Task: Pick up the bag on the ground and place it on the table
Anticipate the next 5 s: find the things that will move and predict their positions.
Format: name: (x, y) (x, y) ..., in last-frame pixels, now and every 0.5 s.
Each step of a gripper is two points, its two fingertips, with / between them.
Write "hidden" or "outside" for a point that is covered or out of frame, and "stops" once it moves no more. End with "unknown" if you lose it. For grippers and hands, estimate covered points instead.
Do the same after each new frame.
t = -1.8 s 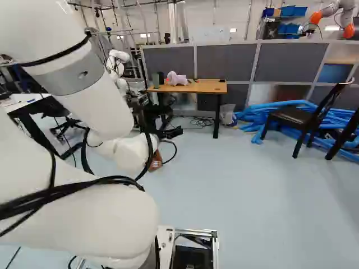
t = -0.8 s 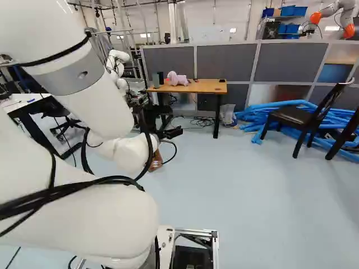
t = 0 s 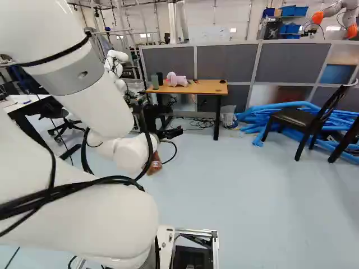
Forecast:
brown paper bag: (152, 161) (154, 162) (159, 163) (166, 163) (174, 166) (182, 171) (184, 176) (182, 182) (180, 187) (178, 193) (177, 196)

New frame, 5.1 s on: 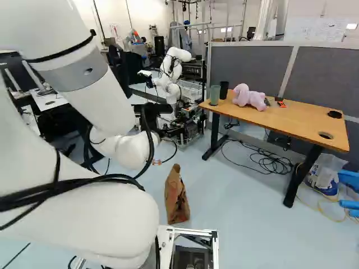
black robot gripper: (172, 109)/(183, 128) (173, 104)/(184, 122) (176, 101)/(185, 117) (176, 102)/(186, 115) (175, 105)/(186, 116) (172, 112)/(186, 121) (168, 120)/(185, 127) (165, 129)/(184, 135) (163, 142)/(184, 145) (163, 154)/(184, 154) (165, 163)/(185, 162)

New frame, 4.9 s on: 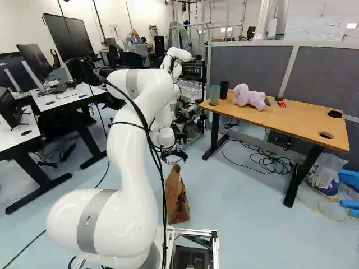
black robot gripper: (165, 161)/(185, 160) (166, 168)/(187, 166) (167, 172)/(188, 171) (168, 176)/(188, 175) (169, 180)/(188, 180) (171, 183)/(187, 182) (176, 185)/(182, 184) (177, 186)/(180, 185) (177, 183)/(180, 182) (176, 179)/(180, 179) (176, 176)/(179, 175)

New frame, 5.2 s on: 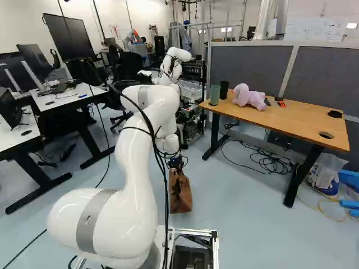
brown paper bag: (180, 191) (179, 187) (179, 184) (179, 181) (179, 177) (178, 174) (177, 171) (177, 169) (176, 166) (175, 164) (174, 160)
black robot gripper: (176, 174)/(179, 174) (176, 170)/(179, 170) (176, 166)/(179, 166) (175, 163)/(179, 162) (174, 159)/(178, 159) (173, 156)/(177, 155) (173, 153)/(176, 152) (172, 149)/(176, 149) (171, 146)/(175, 145) (170, 142)/(174, 142) (169, 138)/(173, 138)

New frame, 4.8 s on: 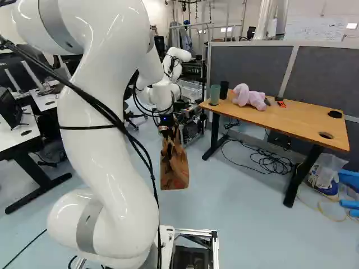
brown paper bag: (174, 161) (174, 157) (172, 153) (172, 148) (171, 142) (171, 136) (173, 129) (174, 121) (174, 113) (174, 106) (173, 99)
black robot gripper: (169, 140)/(173, 140) (168, 136)/(172, 135) (167, 131)/(171, 130) (166, 126)/(170, 125) (165, 119)/(170, 119) (166, 112)/(171, 112) (168, 105)/(173, 104) (169, 97)/(174, 96) (169, 89)/(174, 88) (169, 81)/(174, 80) (168, 72)/(174, 71)

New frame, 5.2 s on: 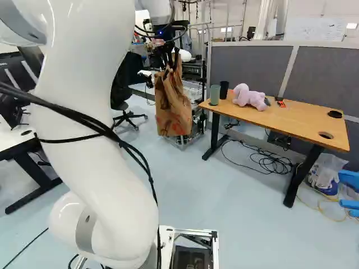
brown paper bag: (173, 97) (172, 91) (171, 88) stops
black robot gripper: (167, 69)/(173, 68) (165, 62)/(172, 61) (164, 58)/(171, 57) stops

